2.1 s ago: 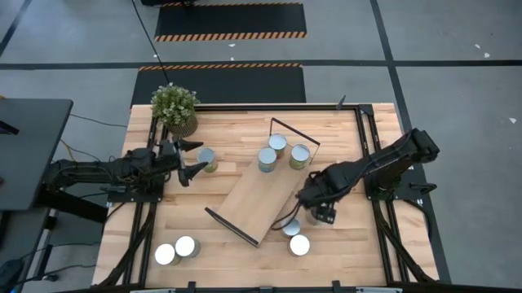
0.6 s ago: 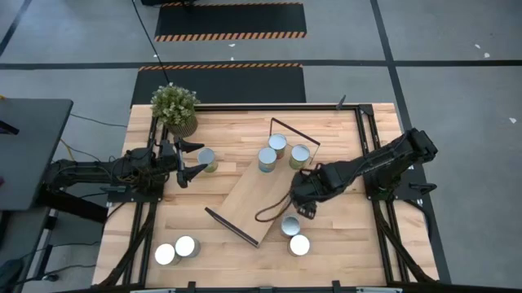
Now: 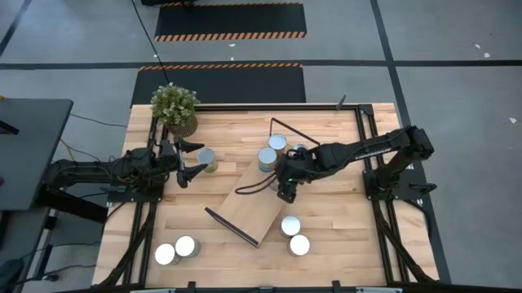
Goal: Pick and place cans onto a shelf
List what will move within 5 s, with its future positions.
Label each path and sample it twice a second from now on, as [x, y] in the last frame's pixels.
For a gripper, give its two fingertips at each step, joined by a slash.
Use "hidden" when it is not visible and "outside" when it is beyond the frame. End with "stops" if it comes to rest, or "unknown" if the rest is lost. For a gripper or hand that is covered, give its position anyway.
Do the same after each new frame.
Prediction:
silver-topped can: [278, 181] hidden hidden [286, 172] [286, 172] [286, 173] [286, 173] [286, 173] [286, 173] hidden hidden
robot's right gripper: [279, 187]/[287, 171] [281, 187]/[287, 169] [281, 182]/[287, 163] [280, 177]/[286, 158] [270, 169]/[276, 149] [254, 165]/[256, 145] [261, 163]/[263, 143] [255, 161]/[257, 141] [255, 169]/[257, 147] [266, 206]/[266, 184] [286, 221]/[290, 200]

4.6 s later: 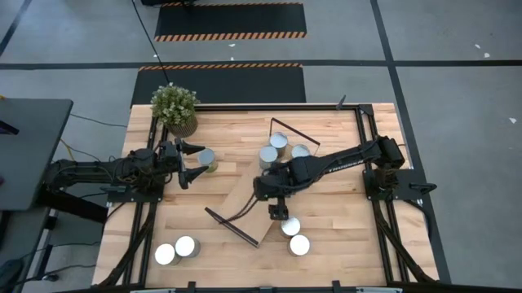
can with tan label: [290, 227] hidden hidden hidden hidden hidden hidden hidden hidden hidden [270, 183]
robot's right gripper: [271, 209]/[271, 187] [281, 223]/[285, 201] [278, 232]/[283, 211] [290, 234]/[296, 215] [291, 227]/[296, 209] [279, 214]/[276, 194] [280, 211]/[272, 193] [280, 204]/[269, 184] [286, 192]/[276, 173] [277, 190]/[275, 168] [279, 192]/[278, 170]

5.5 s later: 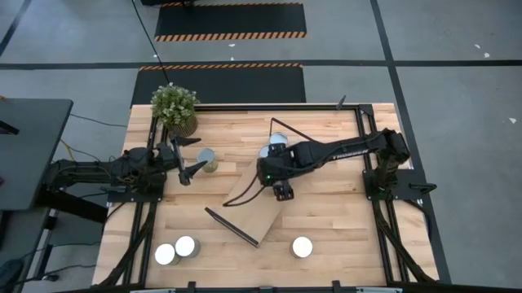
robot's left gripper: [201, 139]/[207, 161] [200, 138]/[207, 160] [200, 131]/[210, 149] [203, 127]/[215, 141] [202, 132]/[214, 145] [205, 132]/[217, 144] [198, 140]/[210, 152] [192, 157]/[203, 171] [190, 163]/[200, 178] [194, 164]/[203, 180] [202, 163]/[211, 179]
robot's right gripper: [274, 186]/[270, 164] [264, 169]/[260, 147] [265, 146]/[260, 125] [274, 120]/[278, 99] [279, 128]/[284, 108] [297, 134]/[304, 113] [304, 138]/[312, 118] [305, 147]/[310, 126] [304, 150]/[309, 129] stops

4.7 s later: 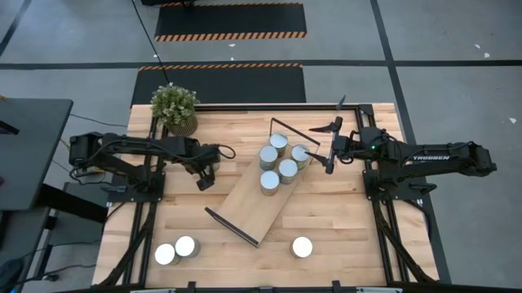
can with green label: [210, 160] [212, 160] [213, 160] [213, 160] [213, 160] [214, 160] [214, 160] [214, 160] [216, 159] [219, 159] [230, 155]
robot's left gripper: [201, 164]/[209, 180] [204, 163]/[212, 177] [205, 163]/[213, 176] [206, 164]/[212, 175] [205, 164]/[212, 175] [207, 162]/[214, 175] [206, 159]/[213, 172] [206, 155]/[215, 171] [211, 152]/[219, 168] [219, 151]/[225, 167] [222, 148]/[227, 163]

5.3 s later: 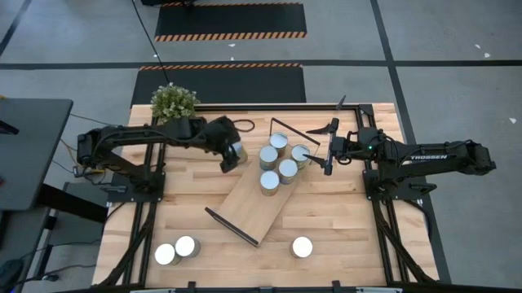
can with green label: [237, 152] [251, 168] [254, 171] [257, 171] stops
robot's left gripper: [234, 144]/[240, 159] [248, 168]/[254, 184] [252, 167]/[254, 185] [257, 163]/[260, 181] [256, 163]/[259, 181] [257, 161]/[259, 182] [254, 157]/[257, 179] [243, 160]/[246, 182] [243, 153]/[248, 174] [245, 152]/[250, 174] [232, 164]/[241, 185]

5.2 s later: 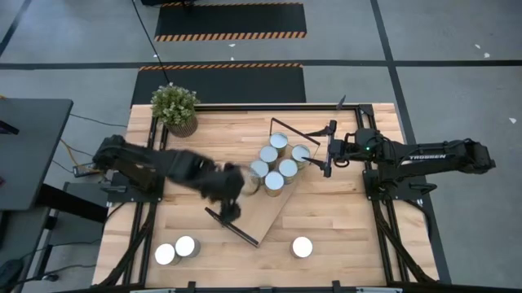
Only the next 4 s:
silver-topped can: [188, 247] [188, 247] [188, 247] [188, 246] [189, 245] [191, 244] [192, 242] [192, 235] [187, 216]
robot's left gripper: [231, 190]/[240, 211] [177, 237]/[195, 255] [164, 243]/[177, 264] [171, 241]/[180, 263] [170, 238]/[180, 260] [180, 235]/[190, 256] [185, 234]/[195, 253] [184, 229]/[193, 247] [176, 209]/[186, 226]

